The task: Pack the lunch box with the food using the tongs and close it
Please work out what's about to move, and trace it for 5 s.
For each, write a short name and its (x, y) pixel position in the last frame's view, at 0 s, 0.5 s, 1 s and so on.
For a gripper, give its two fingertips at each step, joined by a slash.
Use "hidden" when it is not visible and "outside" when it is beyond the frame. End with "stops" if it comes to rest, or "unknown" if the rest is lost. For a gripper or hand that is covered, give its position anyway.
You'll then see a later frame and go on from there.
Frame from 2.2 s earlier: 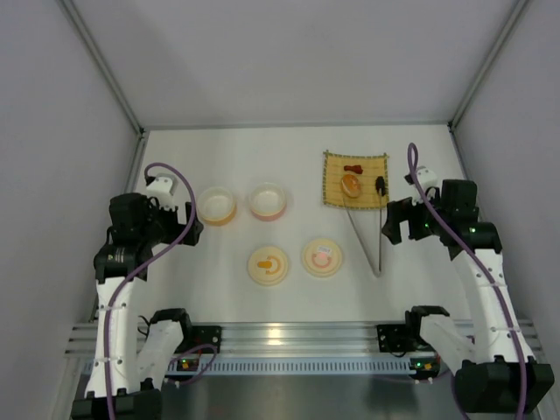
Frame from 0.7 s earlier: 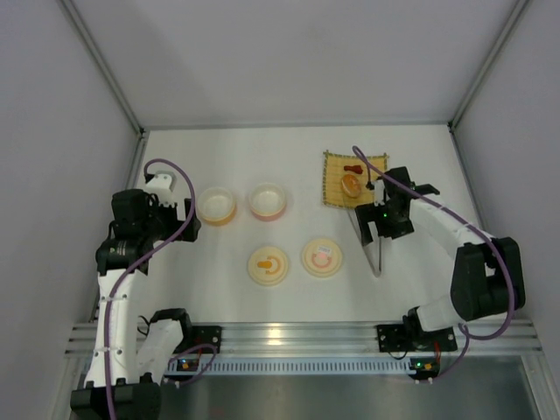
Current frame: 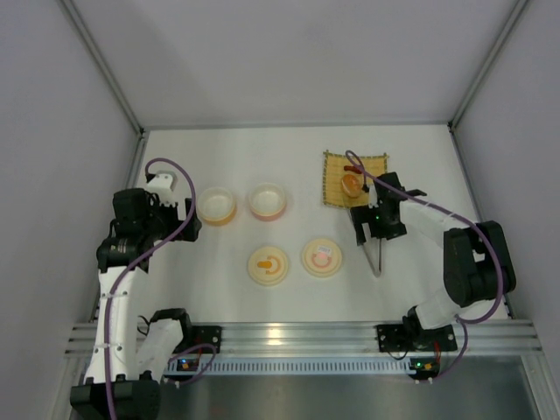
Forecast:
metal tongs: (368, 225) (369, 223) (371, 219) (372, 214) (375, 209) (375, 204) (373, 200) (373, 198) (373, 199) (373, 199) (372, 191)
orange bread bun: (351, 186) (351, 186) (351, 186) (351, 186) (351, 186) (351, 186) (351, 186) (351, 186) (351, 186) (351, 186) (345, 175)
robot's right gripper: (358, 243)/(386, 238) (359, 241)/(384, 236) (362, 237)/(376, 234) (367, 227)/(379, 224) (369, 216)/(380, 211) (367, 210)/(379, 204) (367, 206)/(377, 202) (366, 205)/(376, 202) (368, 205)/(379, 202) (368, 205)/(379, 202) (372, 203)/(373, 203)

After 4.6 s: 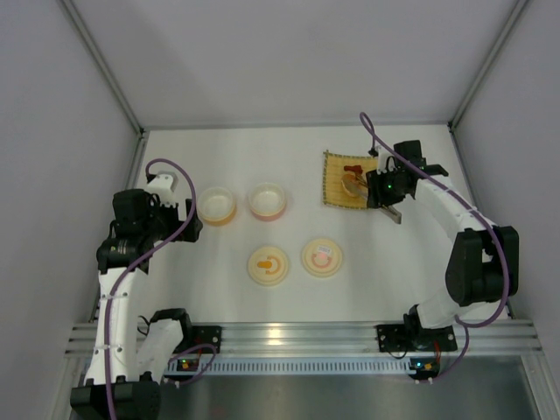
metal tongs: (373, 199) (372, 188) (365, 187) (329, 195) (286, 198) (256, 194) (250, 200) (248, 203) (247, 203) (247, 189) (271, 200)
orange bread bun: (351, 186) (343, 171) (331, 168) (288, 181) (243, 190) (215, 188) (214, 199) (214, 203) stops
robot's left gripper: (171, 220)/(201, 224) (171, 220)/(201, 224) (171, 220)/(201, 224) (165, 218)/(195, 218) (150, 213)/(175, 204) (152, 222)/(175, 212) (155, 225)/(178, 216) (155, 225)/(178, 217) (155, 225)/(178, 217) (156, 223)/(180, 217) (160, 197)/(187, 216)
robot's right gripper: (369, 205)/(378, 202) (372, 199)/(373, 199) (365, 193)/(366, 192) (329, 204)/(330, 203) (286, 206)/(287, 206) (256, 202)/(257, 201) (250, 209)/(251, 208) (249, 211)/(250, 211) (245, 214)/(253, 209) (246, 201)/(253, 195) (272, 205)/(278, 197)

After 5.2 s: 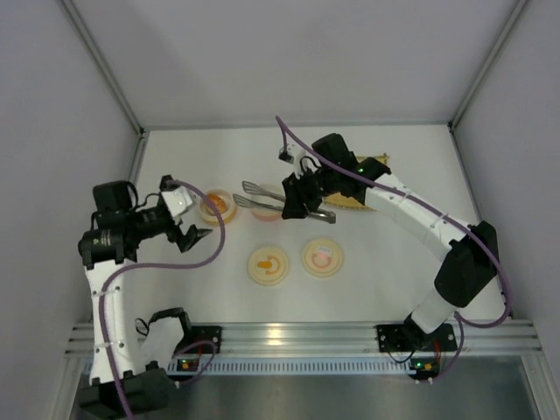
metal tongs: (283, 205) (286, 210) (289, 217) (291, 220) (290, 219) (289, 224) (288, 226) (288, 226) (288, 226) (313, 211) (365, 179)
robot's left gripper: (195, 197)/(211, 229) (259, 211)/(257, 246) (276, 203)/(276, 232) (277, 201)/(278, 225) (281, 206)/(281, 227) (284, 210)/(284, 231) (285, 217)/(284, 231) (284, 220)/(283, 229) (281, 210)/(281, 236) (242, 185)/(258, 224) (210, 211)/(235, 231)
robot's right gripper: (283, 216)/(289, 208) (288, 222)/(293, 216) (287, 228)/(292, 223) (286, 232)/(290, 227) (286, 233)/(289, 228) (285, 235)/(287, 231) (284, 237)/(286, 233) (283, 239)/(286, 234) (284, 238)/(286, 236) (307, 218)/(309, 216) (364, 191)/(368, 189)

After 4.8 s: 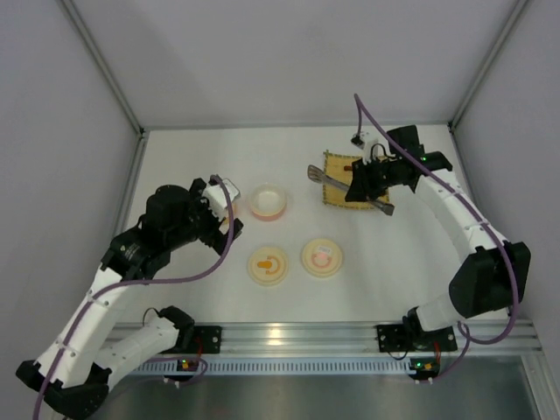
metal tongs: (349, 190) (391, 171) (405, 198) (405, 197) (403, 194) (400, 192) (398, 192) (394, 193) stops
robot's left gripper: (216, 205)/(240, 231) (212, 217)/(234, 231) (186, 218)/(211, 222) (184, 222)/(209, 226) (185, 223)/(210, 226) (184, 219)/(209, 222) stops
robot's right gripper: (346, 198)/(349, 197) (390, 174)/(395, 171) (403, 207)/(409, 206) (401, 207)/(410, 206) (398, 202)/(408, 201) (395, 201)/(406, 200) (394, 200)/(405, 199) (388, 201)/(399, 200) stops

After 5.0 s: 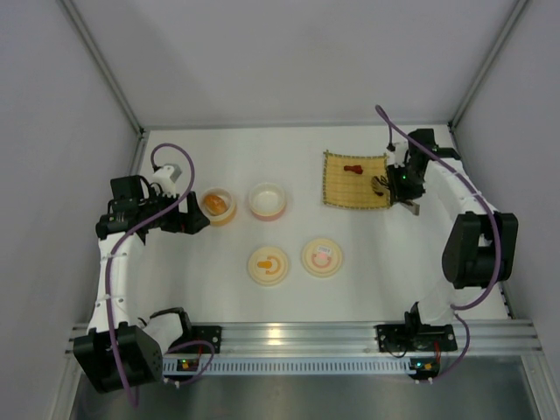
metal tongs: (395, 195) (368, 184) (315, 193) (291, 201) (290, 201) (289, 202) (289, 203) (288, 200) (291, 194) (334, 170) (376, 172)
black oblong food piece: (378, 186) (341, 173) (282, 184) (264, 197) (263, 199) stops
robot's right gripper: (392, 203)/(399, 202) (373, 191)/(380, 188) (307, 201)/(312, 196) (294, 210)/(298, 206) (293, 211)/(297, 206) (292, 212)/(297, 207) (292, 213)/(297, 208) (290, 216)/(297, 210) (290, 207)/(298, 200) (338, 180)/(347, 173) (376, 183)/(382, 176)

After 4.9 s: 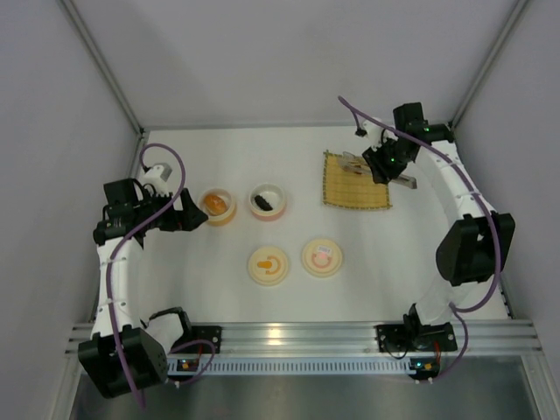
metal tongs: (375, 171) (378, 174) (379, 173) (381, 173) (382, 173) (377, 170) (379, 177) (384, 189) stops
dark red sausage piece: (353, 169) (353, 169) (353, 169) (354, 168) (354, 167) (353, 184) (353, 192) stops
robot's right gripper: (375, 181)/(382, 175) (379, 184)/(385, 177) (382, 183)/(389, 177) (382, 183)/(389, 176) (386, 183)/(391, 178) (381, 180)/(386, 176) (341, 196)/(344, 193) (390, 194)/(395, 190) (386, 201)/(391, 194) stops

